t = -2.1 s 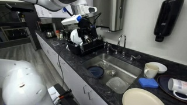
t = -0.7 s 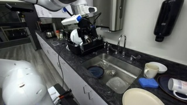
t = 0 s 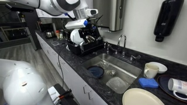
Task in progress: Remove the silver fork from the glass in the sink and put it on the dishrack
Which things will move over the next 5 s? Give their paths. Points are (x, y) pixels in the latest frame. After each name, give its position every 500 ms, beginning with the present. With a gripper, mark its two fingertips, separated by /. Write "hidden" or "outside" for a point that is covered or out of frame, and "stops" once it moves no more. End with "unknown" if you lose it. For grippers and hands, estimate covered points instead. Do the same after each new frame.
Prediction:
gripper: (97, 43)/(88, 43) (98, 48)/(88, 49) (93, 49)/(84, 52) (92, 49)/(83, 53) (92, 47)/(85, 52) (93, 49)/(87, 55) (95, 49)/(91, 55) (98, 50)/(95, 56) stops

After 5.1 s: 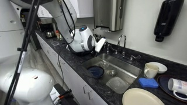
silver fork: (103, 63) (103, 63) (103, 63) (103, 63) (103, 63) (104, 62) (103, 61) (106, 57) (104, 57) (104, 56) (97, 54)
gripper: (100, 49)/(96, 56) (101, 53)/(97, 60) (102, 54)/(99, 61) (103, 56)/(100, 62) (104, 58)/(102, 61) (103, 60)/(103, 60) (102, 58)/(102, 58) (108, 54)/(108, 54) (104, 54)/(104, 55) (107, 54)/(107, 54) (100, 53)/(100, 54)

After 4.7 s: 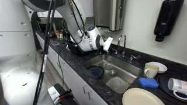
silver fork: (103, 56) (92, 52) (95, 51) (96, 50) (97, 49) (100, 48) (103, 48) (99, 45) (98, 44) hidden hidden
gripper: (105, 54)/(105, 54) (96, 52)/(96, 52) (98, 50)/(98, 51) (101, 50)/(101, 50) (101, 50)/(101, 50) (102, 50)/(102, 50) (104, 45)/(104, 45) (102, 41)/(102, 41) (100, 40)/(100, 40) (94, 36)/(94, 37) (83, 33)/(84, 34)

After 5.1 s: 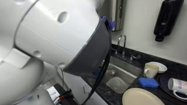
silver fork: hidden hidden hidden (73, 36) (74, 37) (74, 38) (73, 39) (71, 42) (69, 44) stops
gripper: (81, 33)/(81, 33) (74, 30)/(74, 30) (70, 30)/(70, 30) (72, 32)/(72, 32) (76, 34)/(76, 34) (75, 34)/(75, 34) (75, 35)/(75, 35) (73, 37)/(74, 37) (72, 36)/(72, 37) (72, 36)/(73, 38) (72, 35)/(75, 38)

